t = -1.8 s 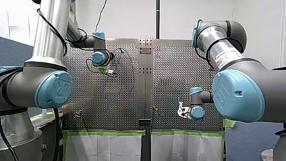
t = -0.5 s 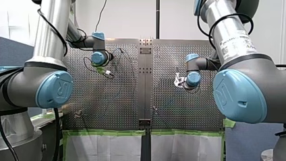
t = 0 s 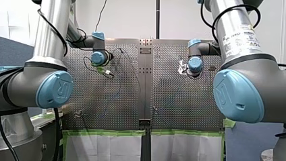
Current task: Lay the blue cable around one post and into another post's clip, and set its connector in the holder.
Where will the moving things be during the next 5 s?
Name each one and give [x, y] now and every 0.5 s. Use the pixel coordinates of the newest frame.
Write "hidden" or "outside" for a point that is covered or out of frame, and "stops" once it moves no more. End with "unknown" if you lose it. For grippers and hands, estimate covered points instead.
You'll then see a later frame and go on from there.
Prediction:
blue cable: [139, 89] [141, 86] [143, 85] stops
robot's right gripper: [195, 73] [206, 63] [213, 62] [211, 66] [212, 65] [219, 67] [215, 67] stops

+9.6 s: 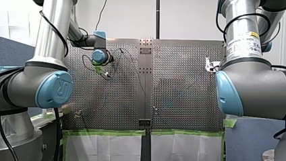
robot's left gripper: [111, 59] [112, 60] [113, 58] [111, 55] [106, 48] [105, 32] [113, 35] [119, 35] [118, 31] [115, 34] [113, 35]

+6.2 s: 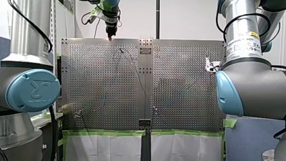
robot's left gripper: [113, 35] [113, 35] [113, 35] [118, 40] [124, 59] [126, 73] [124, 81] [121, 88] [120, 95] [115, 107] [111, 114]

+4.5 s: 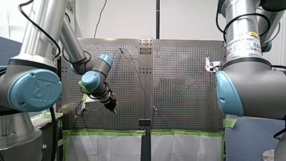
robot's left gripper: [115, 107] [111, 114] [115, 108] [115, 102] [116, 97] [114, 92] [109, 93] stops

